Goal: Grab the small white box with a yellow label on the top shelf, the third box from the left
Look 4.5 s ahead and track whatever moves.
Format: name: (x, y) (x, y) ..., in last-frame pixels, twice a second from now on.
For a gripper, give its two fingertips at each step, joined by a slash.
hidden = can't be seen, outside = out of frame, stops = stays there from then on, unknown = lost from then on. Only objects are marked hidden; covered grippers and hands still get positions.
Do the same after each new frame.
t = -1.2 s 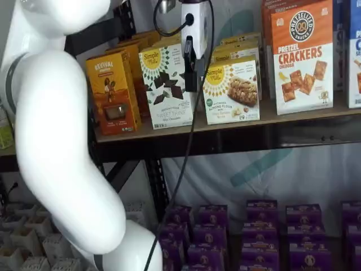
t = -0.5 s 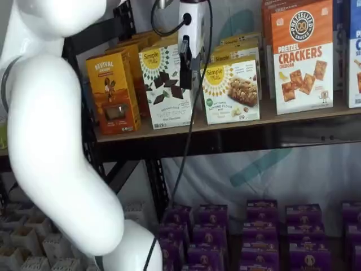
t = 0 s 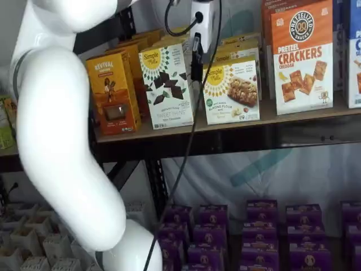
white and yellow almond flour bar box: (231, 91) (231, 91) (231, 91) (231, 91) (231, 91) (231, 91) (230, 91) (226, 93) (221, 97) (214, 105)
gripper: (196, 79)/(204, 58) (209, 83)/(215, 65) (214, 90)/(219, 74) (214, 92)/(219, 79) (215, 91)/(218, 80) (215, 91)/(218, 80) (216, 89)/(218, 82) (214, 89)/(216, 83) (207, 92)/(209, 87) (198, 101)/(201, 96)

